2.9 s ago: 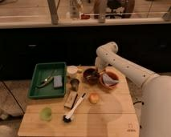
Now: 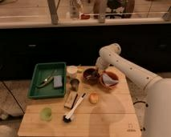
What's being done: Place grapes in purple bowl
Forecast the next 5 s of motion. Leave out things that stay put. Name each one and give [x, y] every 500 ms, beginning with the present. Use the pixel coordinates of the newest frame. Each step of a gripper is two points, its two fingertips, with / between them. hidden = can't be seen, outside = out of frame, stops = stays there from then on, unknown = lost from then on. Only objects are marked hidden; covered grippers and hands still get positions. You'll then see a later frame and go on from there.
bunch of dark grapes: [95, 75] [95, 75] [94, 74] [94, 75] [94, 76] [93, 76] [92, 76] [92, 78] stops
robot's right gripper: [98, 72]/[97, 71] [98, 72]/[97, 70] [98, 71]/[97, 70] [98, 71]/[97, 70] [95, 71]/[94, 70] [95, 74]/[91, 69] [97, 77]/[88, 65] [97, 77]/[88, 65] [99, 76]/[89, 64] stops

